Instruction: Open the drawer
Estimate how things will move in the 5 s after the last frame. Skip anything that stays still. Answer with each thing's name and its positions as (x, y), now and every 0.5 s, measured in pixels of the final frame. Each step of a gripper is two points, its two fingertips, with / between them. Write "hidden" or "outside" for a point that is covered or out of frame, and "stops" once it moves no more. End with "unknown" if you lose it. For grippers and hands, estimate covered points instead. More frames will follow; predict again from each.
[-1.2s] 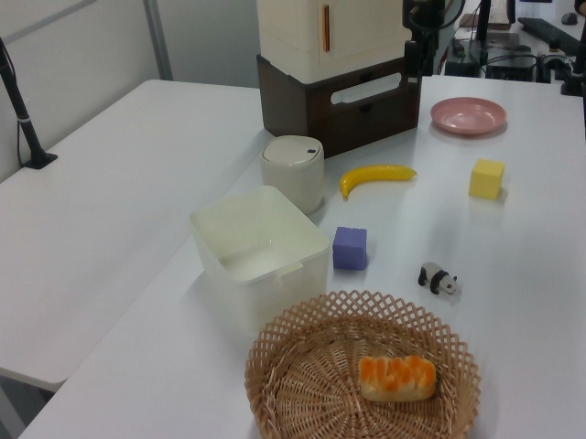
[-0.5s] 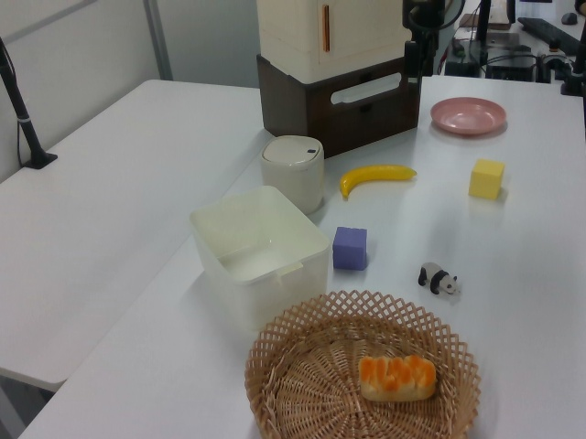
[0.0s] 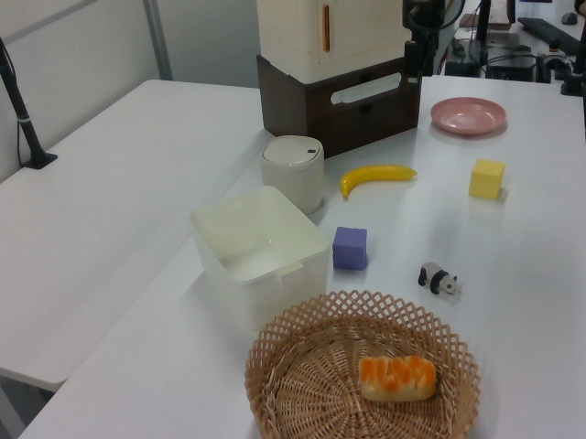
gripper: (426, 77)/(414, 94) (426, 77)/(414, 93) (425, 78)/(414, 95) (425, 78)/(413, 96) (425, 78)/(414, 96) (425, 78)/(414, 96) (426, 79)/(414, 96) (431, 75)/(429, 92) (441, 68)/(460, 81) (430, 62)/(453, 77) (403, 71)/(422, 92)

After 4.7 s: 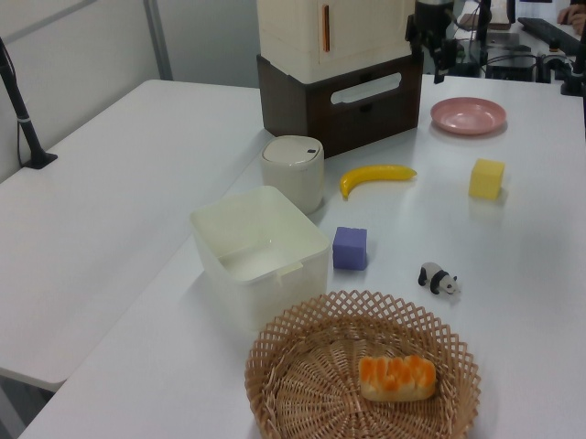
dark brown drawer with white handle: (365, 90) (365, 90) (365, 90) (365, 90) (365, 90) (367, 90) (372, 94) (379, 99) (384, 102) stops
gripper: (417, 63)/(438, 82) (391, 78)/(407, 100) (373, 82)/(385, 107) (367, 91)/(375, 108) (367, 93)/(370, 101) (368, 94)/(370, 99) (379, 101)/(382, 106) (399, 106)/(402, 110) (424, 106)/(425, 107) (430, 114)/(434, 119) (444, 94)/(441, 117)

